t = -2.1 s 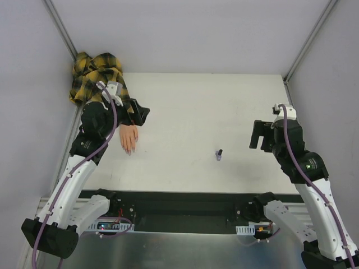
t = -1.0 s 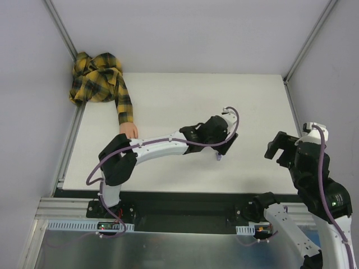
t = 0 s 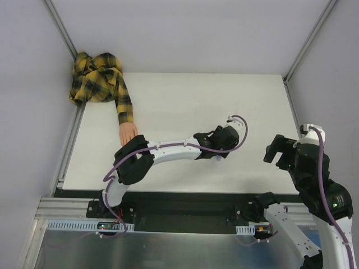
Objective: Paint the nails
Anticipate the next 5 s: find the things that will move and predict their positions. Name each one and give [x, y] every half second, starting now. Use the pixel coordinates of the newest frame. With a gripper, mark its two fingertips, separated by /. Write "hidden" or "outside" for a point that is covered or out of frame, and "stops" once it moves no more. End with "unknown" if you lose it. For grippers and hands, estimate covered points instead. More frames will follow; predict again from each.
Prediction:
purple nail polish bottle: [219, 156] [219, 156] hidden [200, 150] [195, 157] [191, 163] [192, 163] [192, 163] [194, 154] [200, 143] [205, 135]
black polish cap with brush: hidden hidden hidden hidden [186, 159] [187, 158] [188, 158] [188, 157] [190, 150] [196, 138] [202, 129]
robot's left gripper: [218, 143]/[226, 149] [219, 146]/[225, 151] [220, 150]/[224, 153] [214, 152]/[216, 154] [192, 146]/[193, 149] [191, 159]/[190, 162] [192, 155]/[191, 158] [192, 156]/[191, 159] [193, 150]/[193, 153] [196, 128]/[197, 129] [190, 118]/[202, 127]
robot's right gripper: [269, 147]/[294, 153] [268, 148]/[293, 153] [265, 149]/[290, 154] [256, 151]/[280, 154] [218, 154]/[231, 142] [199, 165]/[198, 149] [193, 174]/[190, 162] [189, 168]/[188, 163] [190, 160]/[190, 157] [195, 135]/[198, 132] [200, 135]/[203, 132]

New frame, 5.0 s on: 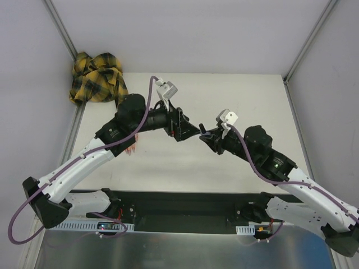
purple nail polish bottle: [206, 134] [203, 144] [204, 143] [206, 139] [210, 131] hidden [209, 140] [207, 145] [209, 139] [212, 131] [213, 130]
black polish cap with brush: [203, 128] [201, 138] [202, 137] [205, 133] [208, 124] hidden [206, 133] [205, 138] [207, 133] [211, 125] [211, 123]
robot's left gripper: [190, 119]/[201, 130] [207, 125]/[207, 137] [208, 130]/[207, 137] [209, 134]/[209, 136] [211, 120]/[213, 121] [198, 114]/[214, 123] [204, 125]/[205, 138] [209, 132]/[207, 140] [212, 127]/[213, 128] [213, 114]/[215, 115] [190, 111]/[203, 119]
robot's right gripper: [201, 136]/[203, 133] [198, 149]/[198, 146] [199, 147]/[200, 144] [200, 144]/[201, 141] [205, 130]/[208, 127] [204, 133]/[207, 130] [203, 146]/[204, 143] [202, 149]/[202, 145] [204, 141]/[205, 138] [209, 128]/[212, 125] [207, 133]/[209, 130]

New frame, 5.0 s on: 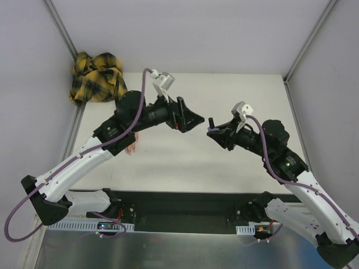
purple nail polish bottle: [213, 130] [207, 136] [204, 137] [205, 134] [206, 128] hidden [198, 140] [197, 139] [197, 133] [196, 128] [196, 128]
black polish cap with brush: [211, 123] [204, 128] [202, 129] [203, 125] [204, 120] [202, 123] [196, 132] [196, 133] [195, 128] [193, 122] [192, 121]
robot's left gripper: [191, 111]/[205, 119] [200, 124]/[203, 134] [204, 128]/[206, 135] [205, 126]/[206, 128] [204, 119]/[207, 120] [194, 116]/[209, 127] [194, 124]/[200, 132] [202, 129]/[204, 133] [198, 120]/[200, 121] [196, 114]/[198, 114] [189, 118]/[198, 119]
robot's right gripper: [208, 132]/[210, 129] [200, 142]/[200, 139] [199, 141]/[200, 138] [199, 140]/[199, 137] [199, 129]/[202, 126] [200, 132]/[202, 129] [193, 144]/[194, 141] [192, 143]/[193, 140] [189, 136]/[191, 133] [191, 129]/[194, 126] [192, 128]/[195, 125]

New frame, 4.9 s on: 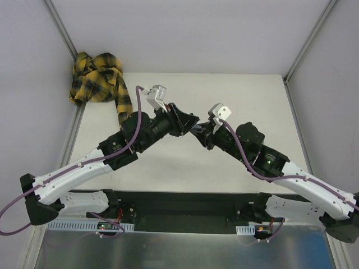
purple nail polish bottle: [197, 127] [194, 131] [192, 139] [190, 143] [190, 142] [190, 141] [190, 141] [190, 140] [190, 140] [190, 140] [195, 126]
black polish cap with brush: [193, 120] [190, 123] [188, 134] [185, 138] [185, 138] [185, 137] [184, 136] [183, 134] [182, 131] [181, 129] [171, 128]
robot's left gripper: [193, 116]/[198, 117] [174, 113]/[187, 118] [180, 123]/[186, 130] [183, 130]/[187, 135] [184, 132]/[187, 137] [184, 134]/[186, 136] [184, 132]/[184, 132] [182, 129]/[183, 130] [181, 126]/[182, 127] [179, 124]/[180, 124] [171, 118]/[172, 118]
robot's right gripper: [191, 129]/[194, 126] [190, 133]/[192, 130] [188, 143]/[189, 140] [186, 147]/[187, 143] [186, 146]/[188, 142] [186, 145]/[187, 141] [186, 144]/[187, 141] [186, 144]/[187, 140] [186, 144]/[187, 140] [187, 144]/[188, 140] [192, 139]/[193, 136]

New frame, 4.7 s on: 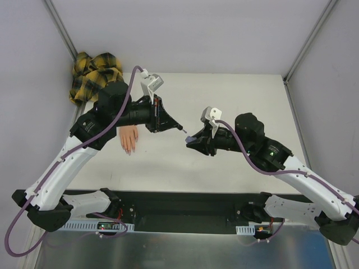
purple nail polish bottle: [191, 140] [200, 113] [208, 87] [209, 94] stops
black polish cap with brush: [180, 128] [163, 129] [147, 129] [141, 136] [138, 137] [136, 135] stops
robot's left gripper: [178, 123]/[179, 123] [158, 117]/[160, 117] [144, 126]/[145, 126] [139, 132]/[140, 132] [138, 133]/[140, 133] [134, 130]/[135, 130] stops
robot's right gripper: [187, 143]/[188, 140] [199, 120]/[201, 117] [204, 83]/[208, 81] [205, 95]/[208, 93] stops

